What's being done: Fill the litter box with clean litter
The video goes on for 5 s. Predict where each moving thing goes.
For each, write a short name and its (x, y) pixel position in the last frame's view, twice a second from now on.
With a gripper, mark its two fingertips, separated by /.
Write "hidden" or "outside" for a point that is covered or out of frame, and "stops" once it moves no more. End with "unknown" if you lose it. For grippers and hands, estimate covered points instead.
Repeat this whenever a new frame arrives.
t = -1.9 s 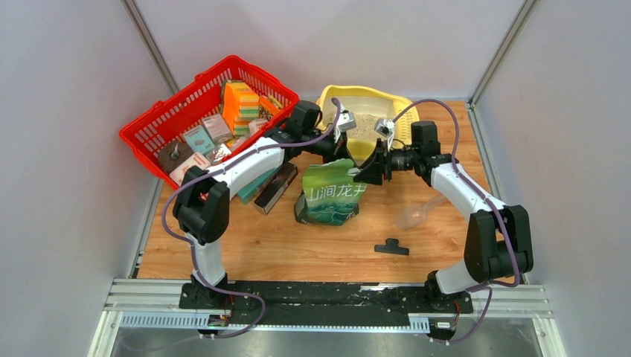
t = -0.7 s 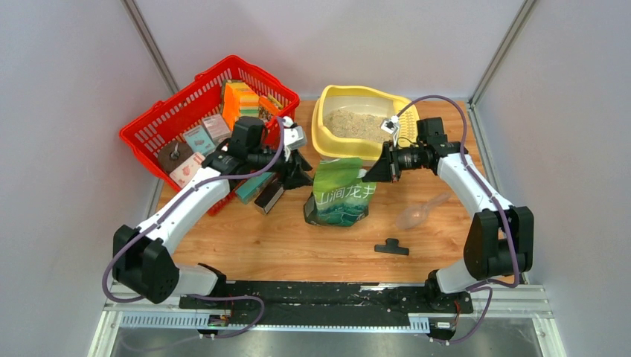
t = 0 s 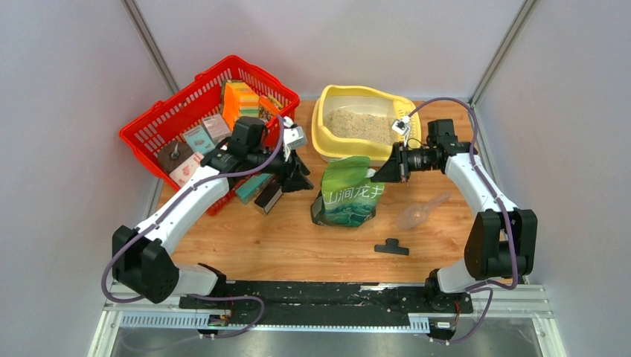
green litter bag: (348, 192) (348, 192) (348, 189) (348, 190) (348, 192) (348, 194) (348, 200) (349, 203) (349, 205) stops
robot's left gripper: (311, 175)/(314, 187) (332, 175)/(335, 186) (336, 177)/(336, 177) (334, 173)/(334, 173) (324, 175)/(326, 176) (336, 157)/(336, 180) (353, 182)/(348, 198) (349, 191)/(348, 195) stops
robot's right gripper: (371, 178)/(371, 178) (371, 179)/(371, 179) (371, 180)/(371, 180) (373, 179)/(373, 179) (374, 187)/(374, 187) (374, 187)/(374, 187) (373, 187)/(373, 187) (373, 188)/(373, 188) (390, 158)/(390, 162) (380, 203)/(383, 184) (364, 200)/(365, 185)

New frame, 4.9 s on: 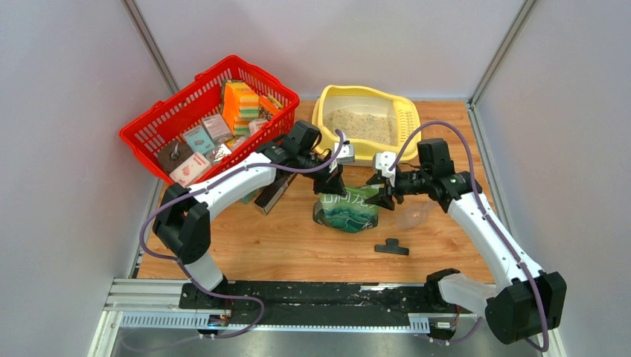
robot's left gripper: (346, 195)/(346, 195) (345, 193)/(345, 193) (338, 190)/(338, 197) (327, 199)/(327, 199) (344, 188)/(344, 200) (360, 191)/(360, 191) (359, 192)/(359, 192) (369, 186)/(369, 189) (371, 192)/(371, 195) (370, 195)/(370, 195) (366, 193)/(366, 193)
robot's right gripper: (364, 201)/(366, 184) (365, 197)/(365, 189) (366, 195)/(366, 195) (366, 198)/(366, 198) (365, 194)/(365, 194) (367, 193)/(367, 193) (372, 194)/(372, 193) (372, 195)/(372, 195) (372, 194)/(372, 194) (375, 197)/(379, 185) (402, 226)/(406, 212)

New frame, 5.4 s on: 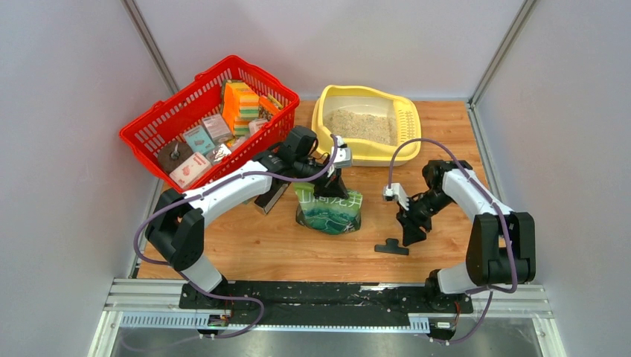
black bag clip: (391, 248) (391, 248) (391, 248) (387, 233) (377, 198) (372, 201) (377, 207) (375, 206) (371, 204) stops
robot's right gripper: (403, 245)/(403, 236) (400, 246)/(402, 236) (393, 244)/(394, 237) (393, 246)/(393, 246) (378, 199)/(378, 199) (375, 195)/(375, 195) (382, 209)/(382, 209) (377, 206)/(377, 206) (373, 205)/(373, 205) (371, 202)/(371, 202) (372, 200)/(372, 200)

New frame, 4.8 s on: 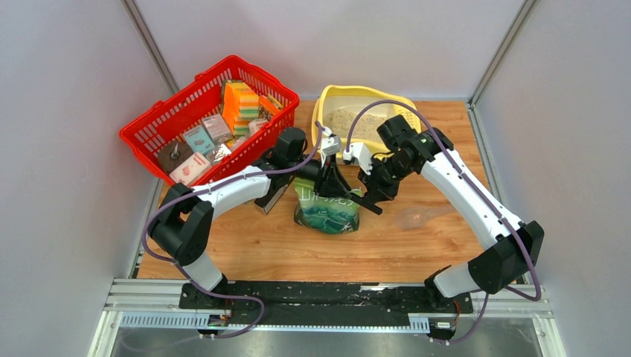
black bag clip: (367, 202) (368, 199) (366, 201) (366, 202) (366, 202) (366, 202) (366, 204) (369, 188) (372, 189) (374, 197) (367, 196)
robot's right gripper: (371, 201)/(371, 201) (372, 200)/(372, 200) (371, 202)/(371, 202) (368, 200)/(368, 200) (374, 199)/(383, 184) (368, 205)/(374, 194) (366, 203)/(368, 198) (371, 191)/(371, 190) (374, 190)/(374, 189) (377, 196)/(377, 195) (370, 196)/(370, 195)

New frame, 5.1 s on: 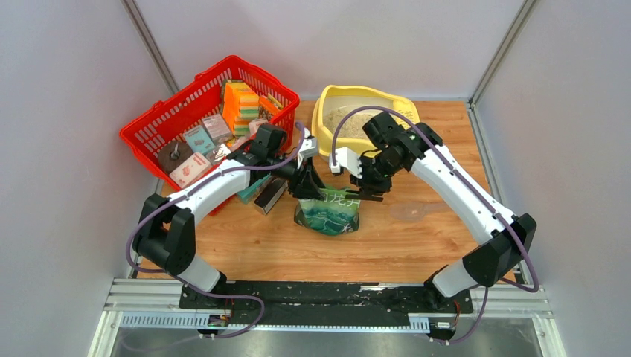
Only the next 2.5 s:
black bag clip: (365, 195) (359, 198) (352, 198) (346, 198) stops
robot's left gripper: (326, 190)/(325, 199) (324, 197)/(324, 197) (320, 195)/(320, 201) (315, 194)/(315, 200) (311, 193)/(312, 201) (298, 175)/(303, 191)
robot's right gripper: (366, 194)/(366, 193) (359, 197)/(359, 196) (352, 197)/(352, 196) (345, 196)/(345, 195) (342, 200)/(343, 188) (363, 174)/(380, 149)

